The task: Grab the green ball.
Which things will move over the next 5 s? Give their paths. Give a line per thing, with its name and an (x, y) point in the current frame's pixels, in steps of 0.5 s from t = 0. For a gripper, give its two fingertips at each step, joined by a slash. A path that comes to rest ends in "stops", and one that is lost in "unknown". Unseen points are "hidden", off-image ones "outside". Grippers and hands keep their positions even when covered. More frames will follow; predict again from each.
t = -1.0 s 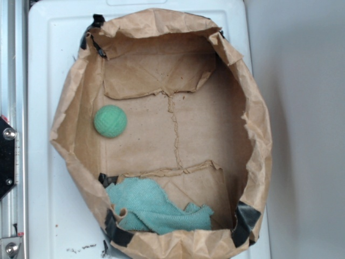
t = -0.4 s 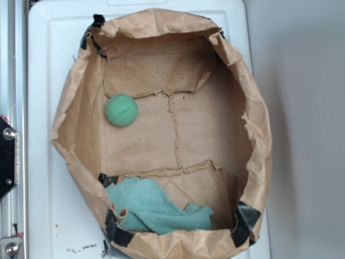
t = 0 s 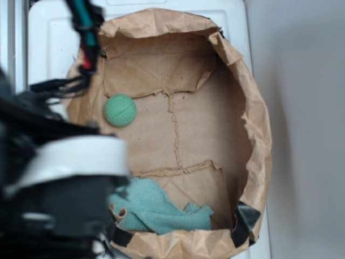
black robot gripper: (59, 112)/(59, 224) (113, 101)/(113, 192) (132, 91)/(132, 166) (128, 89)/(127, 156) (125, 85)/(124, 147) (123, 85)/(119, 143) (120, 82)/(112, 140) (124, 89)/(115, 134) (124, 96)/(115, 127) (119, 93)/(115, 127) (119, 116)/(116, 156)

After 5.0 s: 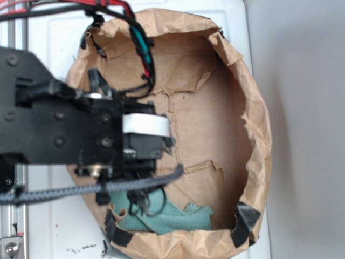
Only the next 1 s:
black robot gripper: (119, 116)/(116, 156) (132, 114)/(131, 161) (154, 105)/(153, 162)

